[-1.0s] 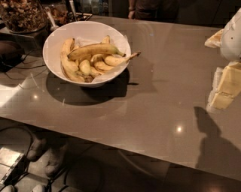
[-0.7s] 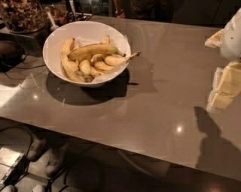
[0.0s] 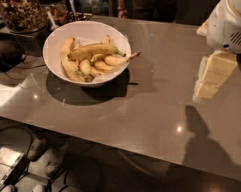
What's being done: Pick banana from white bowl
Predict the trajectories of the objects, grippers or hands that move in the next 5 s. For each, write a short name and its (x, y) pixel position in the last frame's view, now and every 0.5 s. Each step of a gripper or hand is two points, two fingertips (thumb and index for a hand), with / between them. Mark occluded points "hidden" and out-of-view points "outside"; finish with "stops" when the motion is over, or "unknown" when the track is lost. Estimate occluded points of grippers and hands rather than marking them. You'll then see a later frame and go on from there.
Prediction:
robot gripper: (199, 101)/(198, 32) (181, 89)/(180, 24) (170, 81)/(168, 21) (150, 68)/(151, 17) (134, 58)/(135, 16) (121, 54)/(122, 17) (113, 55)/(112, 23) (109, 56)/(107, 28) (105, 60)/(101, 35) (104, 63)/(100, 41) (104, 62)/(100, 45)
bystander's hand: (126, 17)/(122, 19) (148, 9)/(144, 12) (164, 22)/(161, 24) outside outside outside outside outside outside outside outside

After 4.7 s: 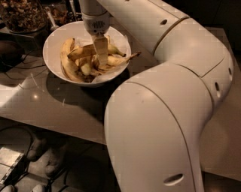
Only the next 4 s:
yellow banana with greenish stem: (96, 51) (96, 52) (97, 52) (101, 53) (104, 54) (103, 57) (102, 60) (102, 63) (104, 66)
robot gripper: (103, 64)/(99, 44) (104, 61)/(101, 45) (104, 58)/(102, 47) (108, 59)/(106, 48) (112, 62)/(111, 50) (112, 66)/(112, 54) (112, 70)/(113, 56) (113, 73)/(114, 59) (115, 76)/(116, 62)

